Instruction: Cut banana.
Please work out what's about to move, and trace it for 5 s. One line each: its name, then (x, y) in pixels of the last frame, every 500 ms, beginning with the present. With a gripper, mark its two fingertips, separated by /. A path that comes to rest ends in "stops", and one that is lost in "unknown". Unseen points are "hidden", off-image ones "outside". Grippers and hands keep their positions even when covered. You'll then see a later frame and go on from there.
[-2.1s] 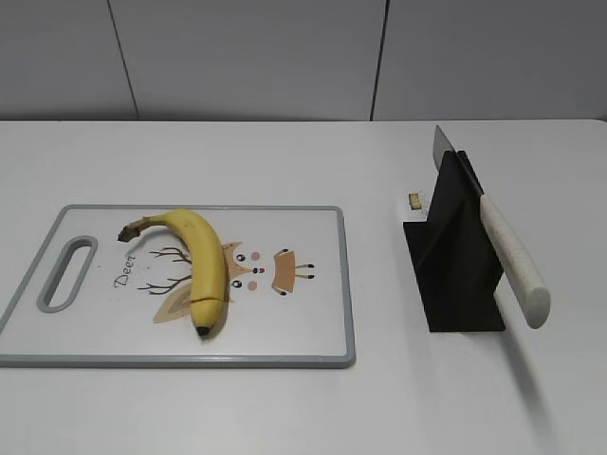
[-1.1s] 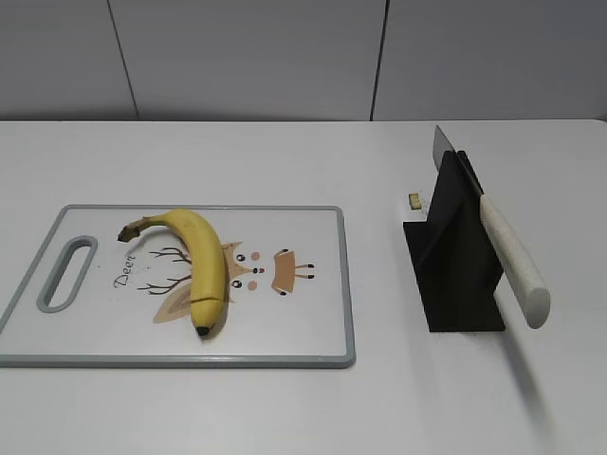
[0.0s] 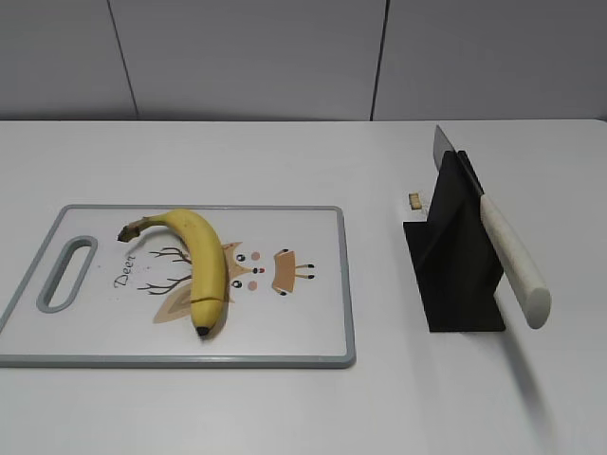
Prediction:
white-handled knife: (491, 224) (491, 224) (491, 224) (491, 224) (491, 224) (491, 224) (494, 220) (506, 204) (519, 188) (506, 147) (466, 91)
robot's right gripper: outside outside outside (579, 262)/outside (505, 256)/(564, 251) (486, 297)/(542, 295) (500, 301)/(527, 302) (502, 299)/(523, 300) (532, 251)/(555, 252) (546, 224)/(569, 226) (526, 163)/(543, 157)

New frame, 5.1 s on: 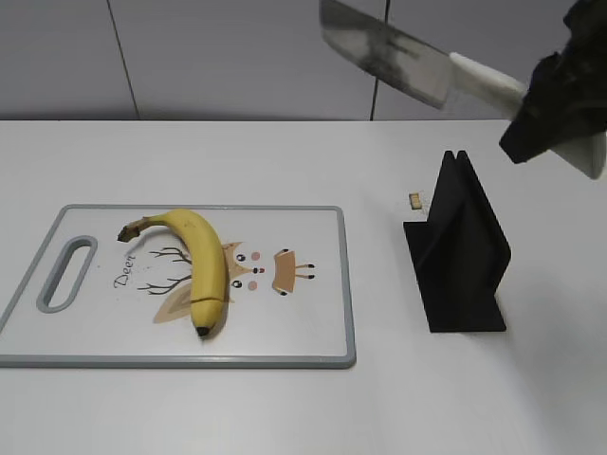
white-handled knife: (459, 82) (372, 99) (311, 139) (250, 178) (228, 190) (231, 195) (244, 211) (251, 222) (251, 246) (249, 250) (249, 256)
robot's left gripper: outside outside outside (82, 155)/(71, 221) (98, 179)/(87, 234) (101, 208)/(101, 209) (123, 226)/(123, 227) (140, 241)/(139, 242) (145, 266)/(145, 267) (142, 272)/(142, 272) (141, 277)/(141, 278)
robot's right gripper: (513, 152)/(528, 144) (468, 162)/(472, 149) (411, 184)/(409, 169) (342, 214)/(340, 200) (333, 209)/(331, 195) (338, 214)/(338, 201) (342, 233)/(342, 220) (340, 250)/(341, 238) (343, 258)/(342, 246) (341, 264)/(340, 251) (340, 271)/(339, 258)

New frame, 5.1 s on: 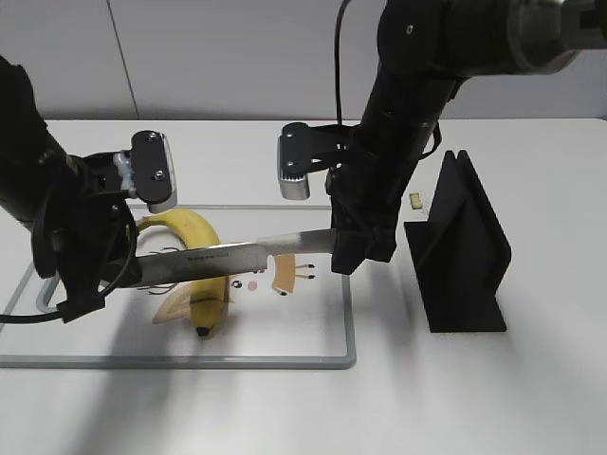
white-handled knife: (249, 257) (249, 257) (250, 263) (253, 272) (256, 283) (255, 257) (254, 230) (253, 204) (252, 189) (245, 144) (274, 136)
robot's left gripper: (141, 277)/(141, 277) (145, 273)/(145, 273) (149, 283)/(149, 283) (153, 289)/(153, 289) (157, 301)/(157, 301) (148, 277)/(148, 277) (134, 239)/(134, 239) (121, 211)/(122, 223) (110, 153)/(116, 219) (46, 68)/(71, 143) outside
robot's right gripper: (340, 270)/(338, 257) (339, 268)/(337, 255) (340, 279)/(338, 266) (342, 288)/(340, 276) (339, 307)/(338, 295) (334, 283)/(333, 270) (343, 232)/(341, 219) (347, 224)/(343, 210) (353, 211)/(349, 197) (360, 185)/(357, 170) (396, 177)/(392, 162)

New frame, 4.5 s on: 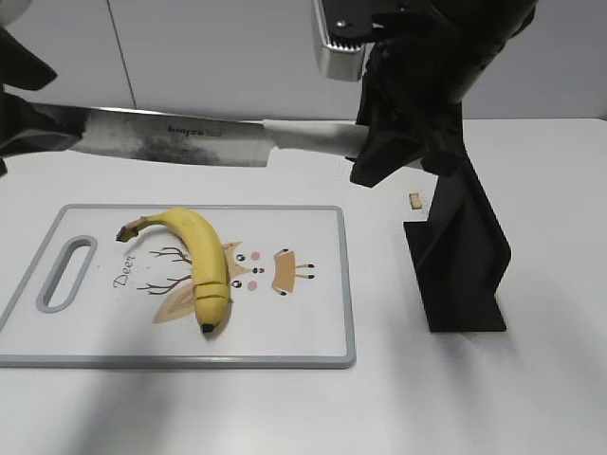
white-handled knife: (245, 142) (275, 136) (314, 113) (388, 63) (447, 62) (475, 109) (499, 151) (498, 171) (497, 191) (492, 211) (488, 215)
robot's left gripper: (42, 64)/(67, 140) outside outside outside outside stops
robot's right gripper: (361, 185)/(357, 170) (396, 176)/(393, 161) (403, 162)/(409, 150) (427, 112)/(444, 107) (516, 139)/(539, 136) (528, 205)/(551, 205) (511, 219)/(533, 220) (521, 261)/(543, 261) (508, 257)/(530, 257) (501, 280)/(522, 280) (469, 248)/(541, 245)

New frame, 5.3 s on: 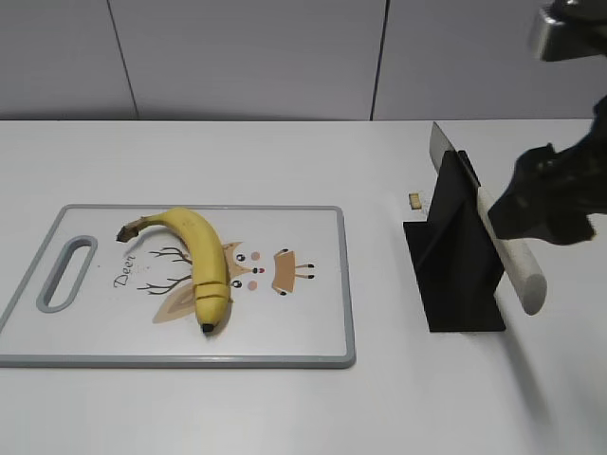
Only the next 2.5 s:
robot's right gripper: (507, 228)/(582, 210) outside outside outside stops

